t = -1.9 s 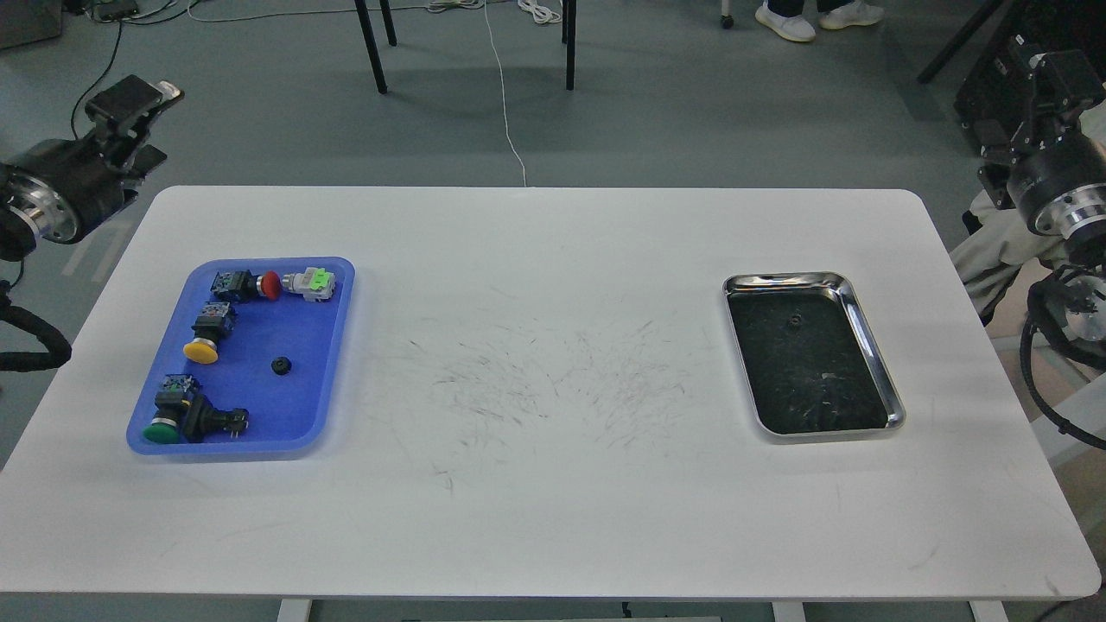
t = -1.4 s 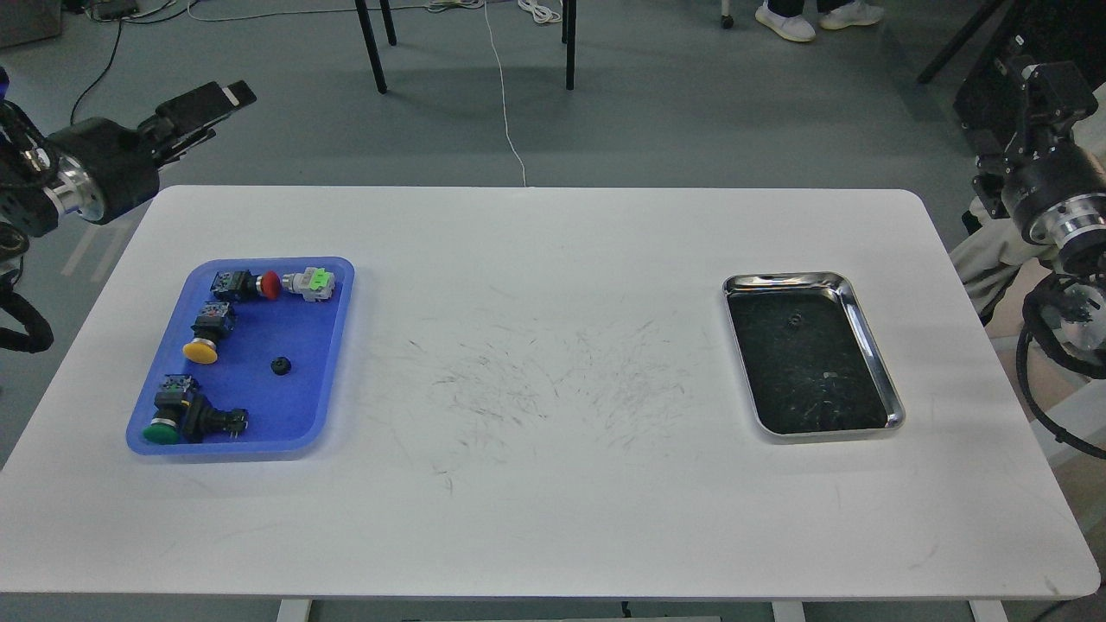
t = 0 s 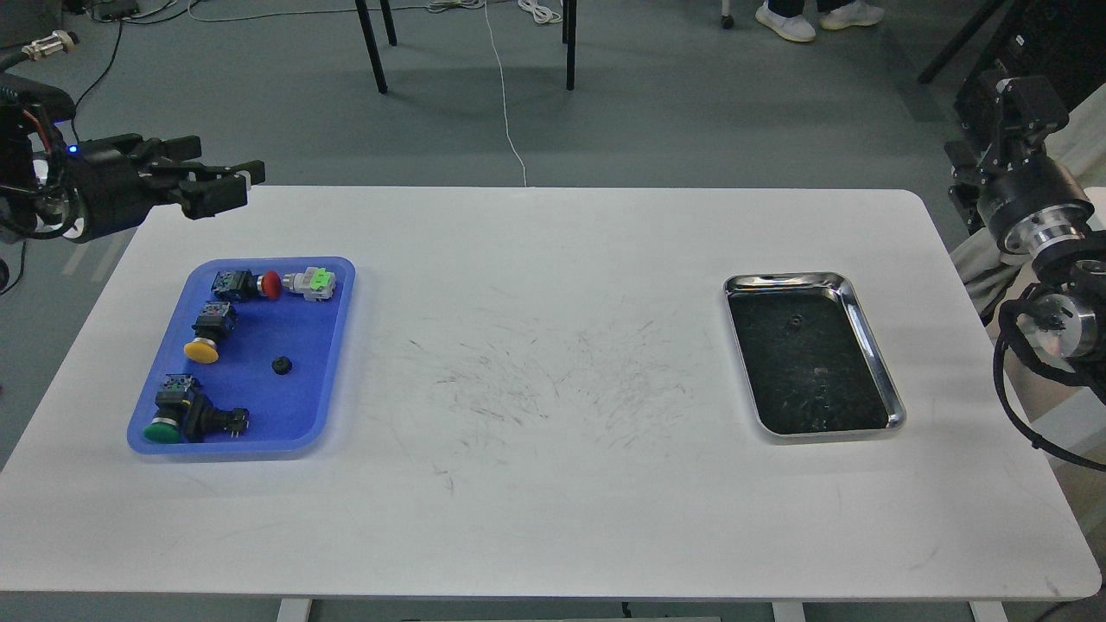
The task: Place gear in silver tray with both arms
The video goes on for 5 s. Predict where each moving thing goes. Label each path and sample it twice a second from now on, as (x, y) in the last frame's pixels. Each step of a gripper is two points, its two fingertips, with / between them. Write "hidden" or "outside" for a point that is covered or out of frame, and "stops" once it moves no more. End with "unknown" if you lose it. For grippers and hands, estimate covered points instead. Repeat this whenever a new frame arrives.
robot's left gripper: (264, 174)/(206, 150) (257, 245)/(212, 207) (289, 299)/(258, 254) (287, 363)/(268, 314) (281, 375)/(268, 335) (294, 367)/(279, 327) (297, 372)/(283, 337) (296, 378)/(283, 347) stops

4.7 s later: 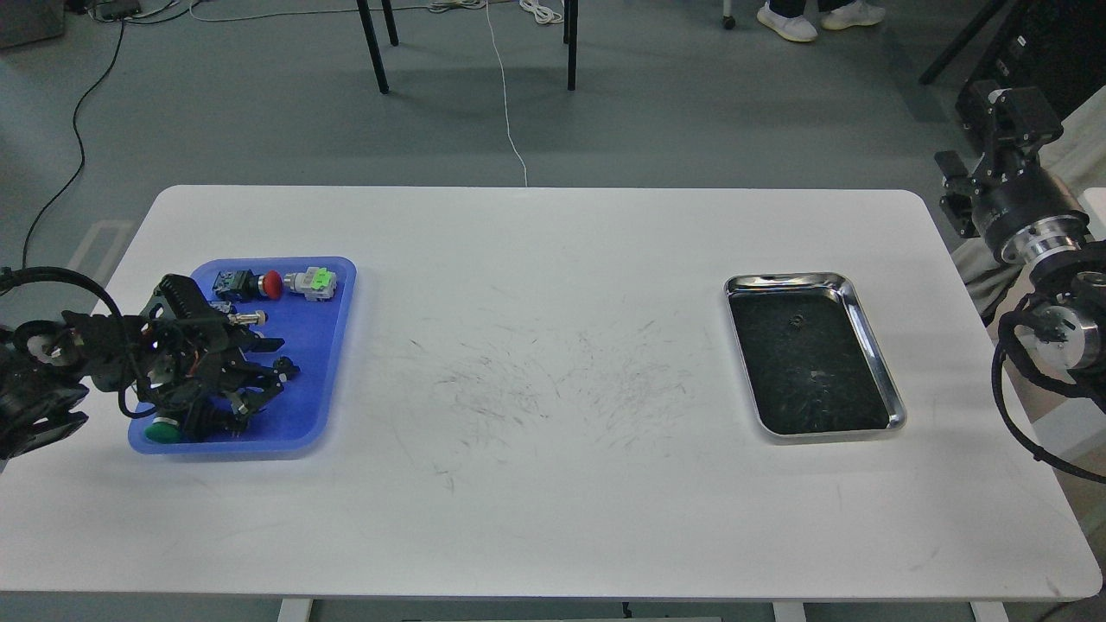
small black gear: (280, 365) (280, 365) (280, 365) (280, 365) (280, 365) (280, 365) (279, 361) (255, 290) (318, 200) (410, 133) (584, 242)
robot's left gripper: (296, 373)/(281, 349) (299, 368)/(282, 347) (296, 375)/(282, 358) (296, 377)/(281, 360) (297, 369)/(274, 346) (293, 381)/(280, 368) (291, 373)/(283, 365) (265, 290)/(256, 284) (300, 149)/(292, 148) (409, 107)/(402, 109) (613, 216)/(608, 214)
robot's right gripper: (983, 88)/(947, 152) (978, 89)/(943, 153) (983, 89)/(948, 153) (979, 90)/(944, 154) (982, 89)/(946, 153) (980, 95)/(946, 159) (980, 96)/(946, 159) (979, 96)/(945, 160) (1014, 76)/(973, 142) (1068, 55)/(1009, 123) (1076, 56)/(1016, 124)

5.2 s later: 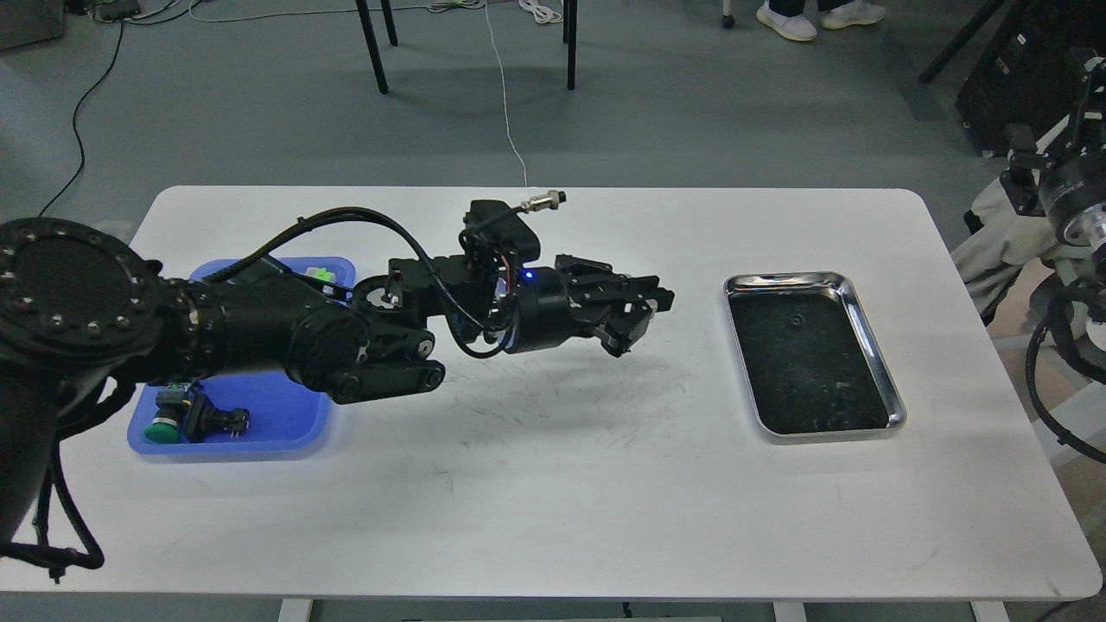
small black gear: (653, 294) (644, 340) (631, 360) (631, 385) (622, 396) stops
robot's left gripper: (669, 296)/(665, 292) (632, 335)/(628, 331) (649, 363)/(645, 358) (646, 385)/(641, 378) (645, 404)/(631, 386) (649, 401)/(629, 379) (687, 204)/(646, 192) (404, 26)/(382, 68) (233, 10)/(242, 71) (197, 32)/(214, 99) (229, 39)/(255, 109)
robot's right gripper: (1081, 54)/(1021, 123) (1099, 44)/(1040, 115) (1087, 39)/(1032, 111) (1084, 34)/(1031, 107) (1097, 32)/(1043, 106) (1097, 31)/(1044, 105) (1088, 22)/(1036, 97) (936, 50)/(928, 117) (771, 156)/(810, 182) (675, 303)/(719, 272) (639, 348)/(674, 304)

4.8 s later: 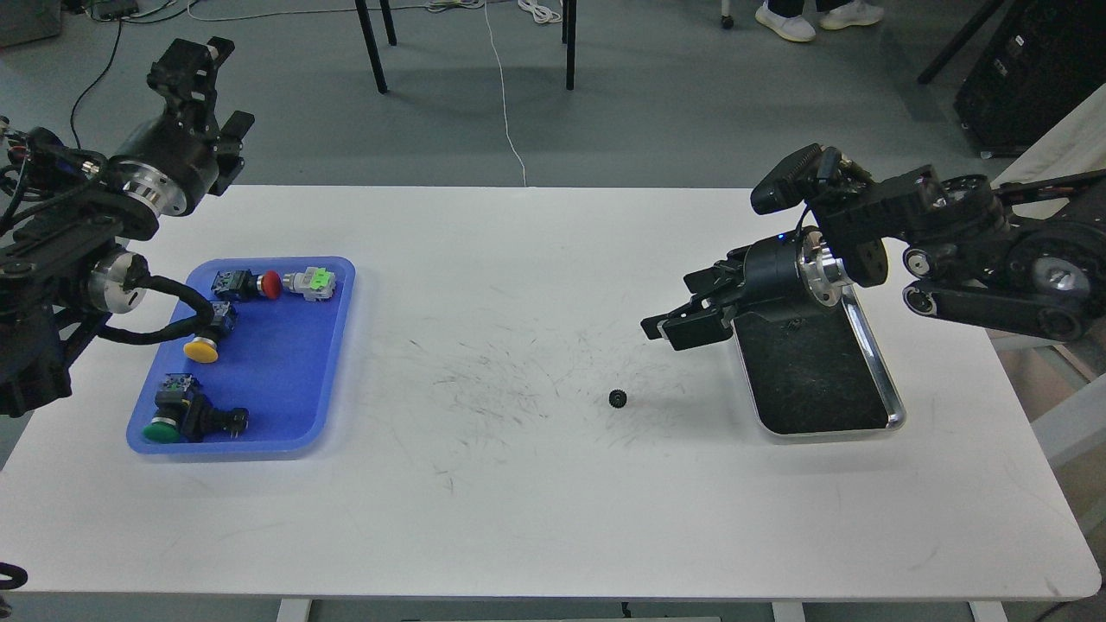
small black gear: (617, 399) (617, 399) hidden (617, 399) (617, 399) (617, 399) (617, 399) (622, 396) (691, 337) (775, 305) (877, 348)
robot's left gripper: (227, 46)/(250, 114) (224, 39)/(250, 108) (219, 36)/(247, 106) (214, 36)/(242, 106) (209, 34)/(238, 104) (206, 34)/(235, 104) (206, 38)/(236, 108) (206, 41)/(235, 111) (206, 44)/(234, 114) (213, 49)/(240, 118) (216, 52)/(243, 120)
robot's right gripper: (652, 333)/(691, 292) (645, 385)/(672, 338) (595, 409)/(619, 360) (595, 420)/(619, 374) (616, 415)/(635, 379) (598, 422)/(613, 391) (612, 422)/(622, 398) (624, 414)/(628, 403) (659, 367)/(659, 367) (806, 294)/(807, 293) (879, 358)/(879, 357)

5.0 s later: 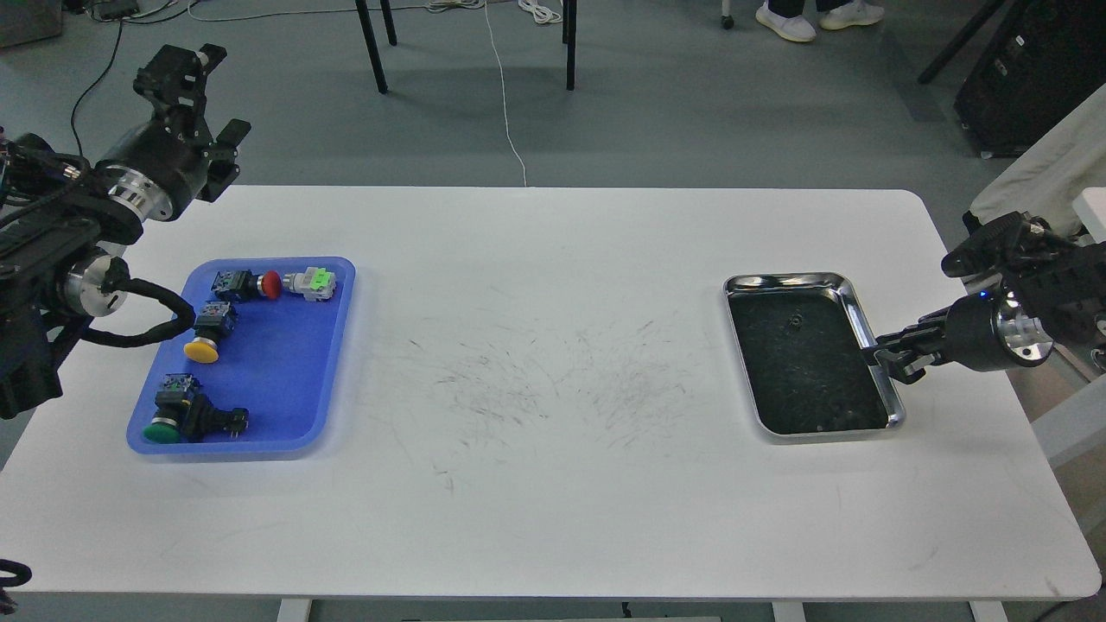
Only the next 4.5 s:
small black gear: (880, 349) (855, 361) (840, 365) (830, 373) (821, 382) stops
robot's left gripper: (216, 52)/(243, 120) (216, 55)/(242, 123) (210, 52)/(237, 121) (205, 52)/(232, 121) (205, 54)/(232, 123) (199, 43)/(231, 113) (153, 34)/(201, 106) (223, 45)/(273, 116) (231, 76)/(273, 146) (206, 50)/(262, 119)
robot's right gripper: (878, 358)/(879, 357) (853, 367)/(854, 366) (839, 370)/(840, 369) (816, 380)/(843, 355) (779, 282)/(827, 258) (872, 9)/(910, 41) outside/(938, 67) (871, 13)/(843, 88) (864, 45)/(831, 119) (858, 42)/(813, 115)

